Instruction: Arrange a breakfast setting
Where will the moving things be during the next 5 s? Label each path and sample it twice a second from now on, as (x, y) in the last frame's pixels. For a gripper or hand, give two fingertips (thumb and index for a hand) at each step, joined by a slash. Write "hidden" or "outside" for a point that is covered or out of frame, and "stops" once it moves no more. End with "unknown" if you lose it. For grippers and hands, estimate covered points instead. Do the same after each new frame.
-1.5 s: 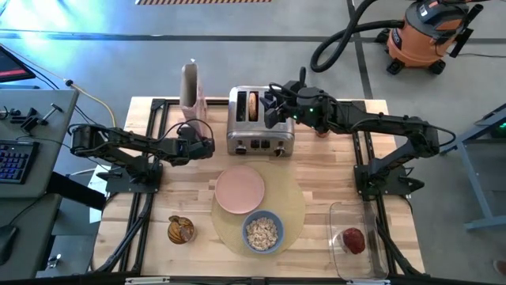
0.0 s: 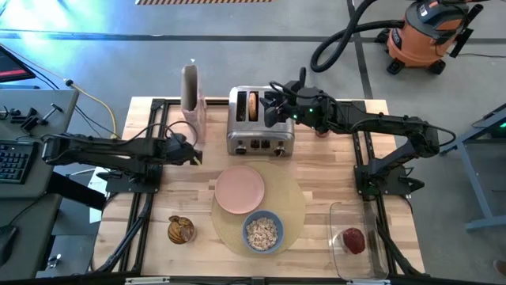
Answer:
robot's left gripper: (187, 156)/(198, 157) (200, 166)/(208, 170) (215, 158)/(217, 165) (218, 148)/(218, 158) stops
robot's right gripper: (260, 99)/(268, 94) (251, 100)/(258, 97) (243, 99)/(251, 96) (247, 92)/(255, 88) (244, 98)/(253, 95) (248, 100)/(258, 97) (248, 103)/(257, 100) (247, 107)/(256, 104) (249, 106)/(254, 104) (250, 101)/(252, 100) (253, 98)/(253, 98)

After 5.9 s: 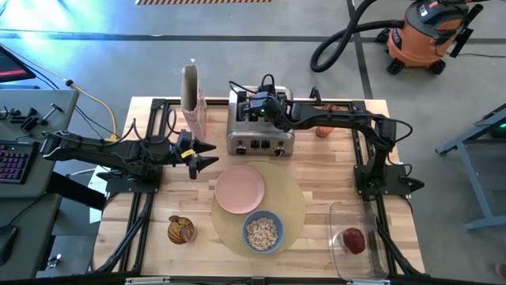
bagel half: (253, 106) (254, 98) (252, 101) (247, 125) (249, 150) (251, 163) (249, 174) (246, 184) (235, 185) (227, 187) (228, 190)
robot's right gripper: (252, 98)/(252, 98) (255, 92)/(255, 92) (257, 90)/(257, 90) (247, 121)/(247, 121) (250, 146)/(250, 146) (255, 164)/(255, 164) (255, 176)/(255, 176) (249, 177)/(249, 177) (241, 177)/(241, 177) (229, 178)/(229, 178) (230, 182)/(230, 182)

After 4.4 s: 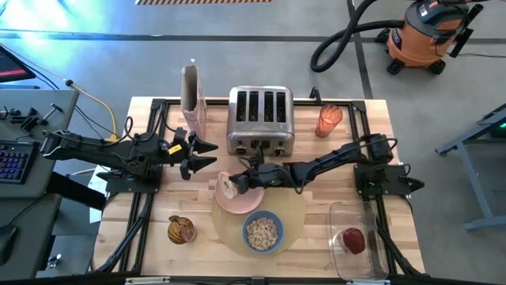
robot's right gripper: (230, 178)/(230, 178) (230, 182)/(230, 182) (231, 183)/(232, 183) (233, 183)/(235, 182) (231, 181)/(236, 180) (230, 180)/(237, 180) (235, 176)/(240, 176) (238, 174)/(242, 174) (265, 166)/(270, 165) (288, 162)/(294, 160) (304, 160)/(310, 157)

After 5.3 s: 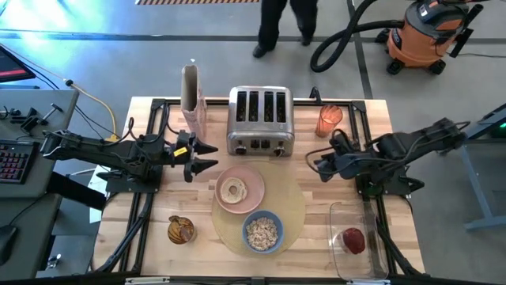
hand on the left: outside outside outside outside outside outside outside (256, 3)/(258, 10) (312, 4)/(314, 11) (365, 8)/(366, 16) (414, 36)/(414, 49)
robot's left gripper: (218, 150)/(218, 161) (218, 150)/(218, 160) (218, 150)/(218, 160) (218, 154)/(218, 164) (219, 161)/(216, 172) stops
robot's right gripper: (314, 162)/(320, 159) (329, 171)/(334, 167) (334, 177)/(338, 173) (333, 194)/(339, 189) (335, 211)/(346, 205) (347, 224)/(360, 218) (354, 242)/(370, 234) (348, 246)/(364, 239) (348, 247)/(364, 240) stops

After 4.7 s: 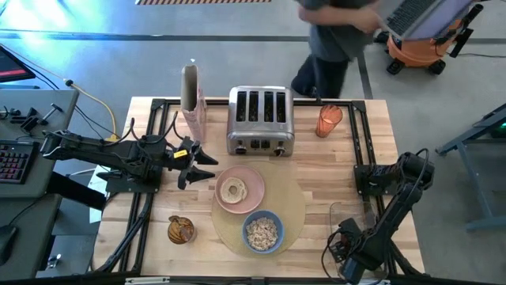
red apple: hidden hidden hidden (342, 229) (321, 204) (308, 187) (302, 183) (297, 181) (293, 179) (291, 179) (287, 178)
hand on the left: (379, 14)/(380, 24) (432, 47)/(432, 61) (484, 79)/(483, 99) (503, 136)/(504, 152) outside outside outside outside outside outside outside
robot's right gripper: (346, 247)/(361, 242) (347, 247)/(360, 243) (348, 251)/(361, 247) (340, 239)/(353, 235) (316, 212)/(328, 205) (305, 195)/(316, 187) (301, 194)/(312, 186) (295, 196)/(306, 188) (288, 189)/(299, 181) stops

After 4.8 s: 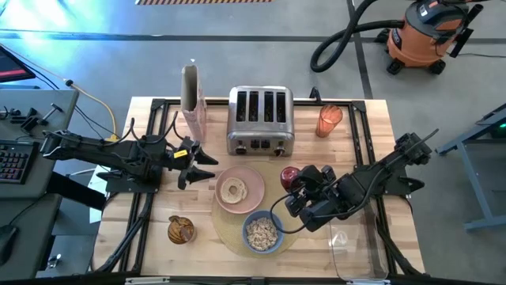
red apple: (291, 178) (280, 177) (269, 176) (260, 176) (255, 178) (251, 180) (252, 181) stops
robot's left gripper: (218, 164)/(215, 175) (219, 165)/(216, 177) (218, 165)/(216, 177) (217, 173)/(212, 186) stops
robot's right gripper: (288, 188)/(299, 180) (285, 185)/(296, 177) (268, 184)/(278, 175) (256, 185)/(263, 174) (254, 182)/(260, 171) (248, 189)/(253, 178) (248, 193)/(253, 182) (249, 193)/(254, 183) (251, 194)/(257, 182) (251, 195)/(258, 182) (255, 190)/(262, 177)

